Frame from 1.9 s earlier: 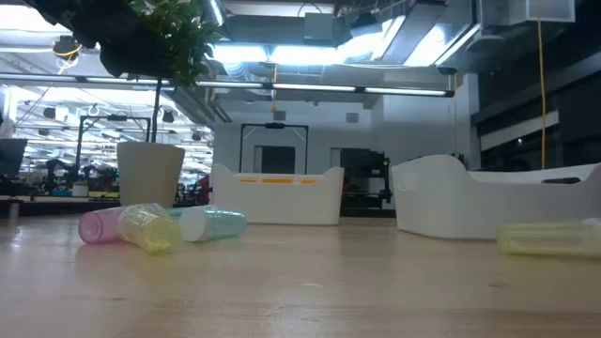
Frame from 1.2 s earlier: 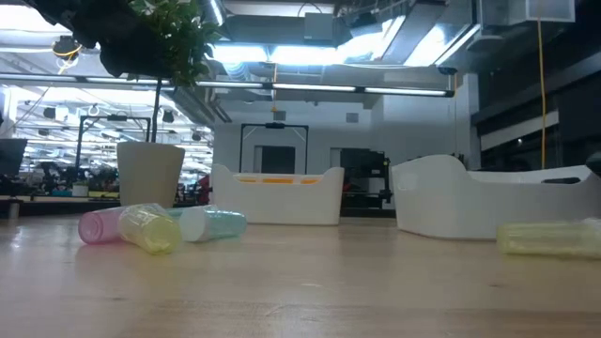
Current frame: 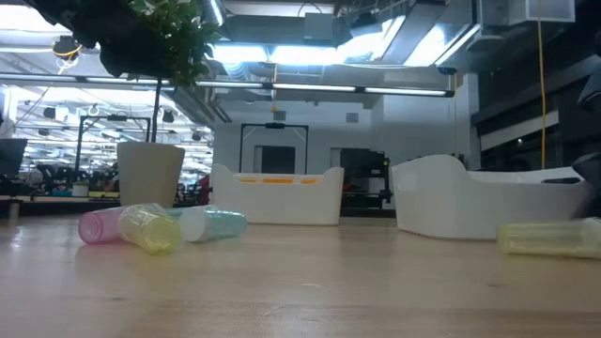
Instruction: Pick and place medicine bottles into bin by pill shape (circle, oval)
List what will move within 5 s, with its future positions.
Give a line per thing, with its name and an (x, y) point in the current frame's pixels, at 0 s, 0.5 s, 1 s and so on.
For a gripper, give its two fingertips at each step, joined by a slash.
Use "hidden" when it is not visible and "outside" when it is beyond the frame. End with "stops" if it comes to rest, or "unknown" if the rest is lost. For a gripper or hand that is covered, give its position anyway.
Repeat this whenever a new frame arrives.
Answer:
yellow medicine bottle: (554, 239) (555, 239) (555, 239) (554, 227) (543, 168) (532, 109) (526, 161) (531, 179) (538, 189) (541, 190) (542, 190)
robot's right gripper: outside/(560, 246) (594, 243)/(552, 238) (590, 239)/(556, 236) (598, 238)/(574, 237) (545, 122)/(526, 121) (550, 98)/(538, 101) (534, 154)/(526, 156) (545, 180)/(538, 180) (553, 180)/(546, 181) (556, 179)/(550, 180) (558, 178)/(553, 179)

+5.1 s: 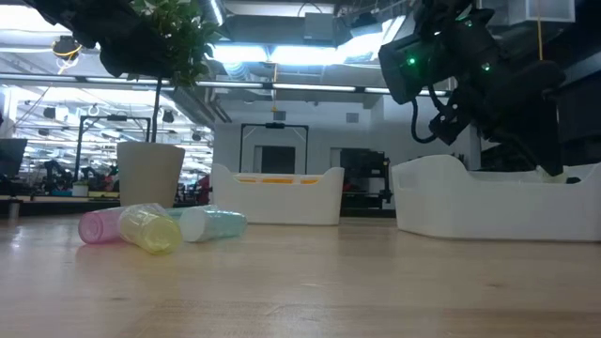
robot's right gripper: (557, 178)/(552, 179) (553, 174)/(551, 176) (543, 177)/(543, 179) (585, 186)/(583, 187) (565, 191)/(564, 192) (564, 191)/(563, 193) (560, 194)/(558, 194) (553, 196)/(551, 197) (524, 206)/(522, 206) (462, 173)/(460, 176) (520, 148)/(502, 155)

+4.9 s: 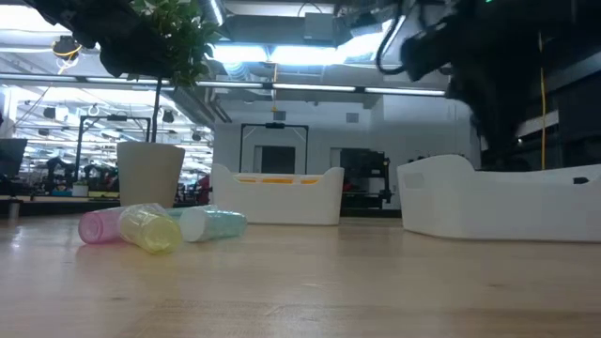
yellow medicine bottle: (149, 229) (149, 229) (149, 229) (149, 229) (149, 229) (149, 229) (157, 231) (177, 236) (197, 241) (249, 245) (322, 248)
pink medicine bottle: (111, 225) (111, 225) (111, 225) (111, 225) (111, 225) (111, 225) (123, 226) (152, 227) (182, 229) (213, 230) (245, 231)
teal medicine bottle: (212, 224) (212, 224) (212, 224) (212, 224) (212, 224) (212, 224) (220, 225) (239, 225) (259, 225) (270, 225) (275, 224)
light blue medicine bottle: (185, 220) (185, 220) (185, 220) (185, 220) (185, 220) (185, 220) (191, 220) (207, 220) (222, 220) (232, 220) (239, 221)
robot's left gripper: (173, 75)/(168, 51) (173, 75)/(168, 51) (173, 75)/(168, 51) (173, 75)/(168, 51) (173, 73)/(167, 48) (144, 126)/(124, 97) (150, 214)/(124, 212) (249, 226)/(239, 229) (206, 177)/(193, 174) (189, 229)/(173, 224) (264, 214)/(262, 214)
robot's right gripper: (505, 146)/(493, 151) (491, 202)/(471, 202) (468, 201)/(452, 198) (403, 146)/(383, 157) (339, 92)/(331, 111) (525, 21)/(477, 63) (543, 27)/(494, 67) (545, 26)/(494, 66) (547, 28)/(496, 67) (546, 25)/(495, 65) (544, 22)/(493, 63)

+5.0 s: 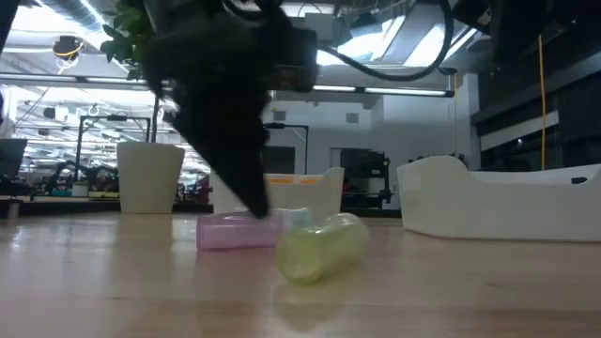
pink medicine bottle: (245, 231) (236, 230) (236, 230) (236, 230) (303, 233) (358, 236) stops
teal medicine bottle: (275, 224) (275, 224) (325, 228) (365, 232) (419, 236) (462, 238) stops
light blue medicine bottle: (239, 221) (239, 221) (288, 222) (320, 223) stops
robot's left gripper: (264, 214)/(262, 214) (216, 186)/(212, 201) (283, 209)/(282, 209) (224, 170)/(214, 156) (226, 237)/(219, 248) (263, 212)/(258, 220) (124, 199)/(100, 215) (73, 145)/(38, 156) (156, 18)/(151, 5) (159, 4)/outside (158, 4)/outside
robot's right gripper: (544, 22)/(493, 63) (542, 19)/(492, 61) (543, 20)/(492, 61) (543, 20)/(492, 62) (540, 17)/(491, 60) (553, 13)/(499, 58) (562, 121)/(518, 137) outside/(564, 221) (551, 249)/(517, 245) (537, 236)/(499, 230) (528, 238)/(492, 235)

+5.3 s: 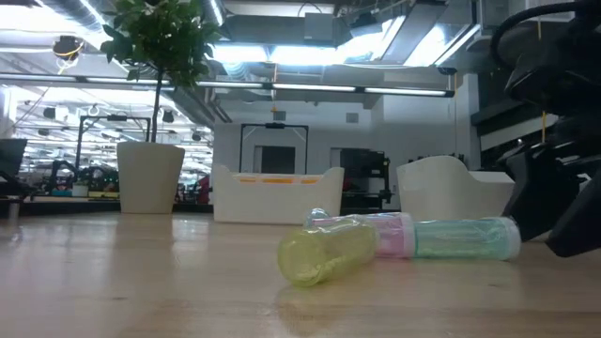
teal medicine bottle: (465, 238) (465, 238) (465, 238) (465, 238) (456, 230) (449, 50) (475, 66) (486, 115) (497, 160) (508, 182) (510, 182)
robot's right gripper: (535, 246)/(488, 243) (510, 224)/(464, 221) (503, 252)/(454, 236) (497, 257)/(464, 245) (480, 244)/(461, 237) (472, 53)/(455, 72) (493, 61)/(490, 70) (512, 103)/(511, 111) (510, 153)/(507, 158) (529, 172)/(521, 176) (530, 172)/(521, 176)

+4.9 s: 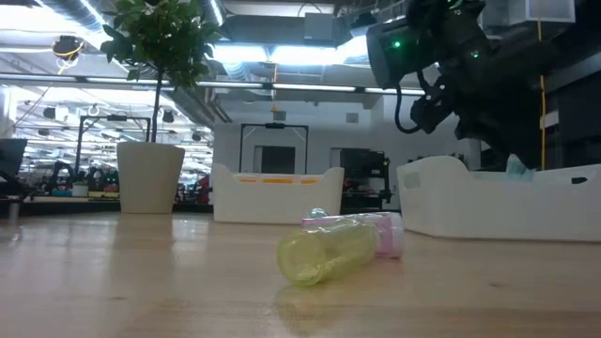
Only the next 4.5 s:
robot's right gripper: (532, 171)/(524, 176) (524, 174)/(515, 179) (524, 178)/(514, 182) (532, 190)/(521, 193) (531, 191)/(518, 194) (538, 188)/(525, 191) (544, 185)/(532, 187) (530, 143)/(519, 146) (530, 93)/(517, 96) (389, 42)/(384, 55)

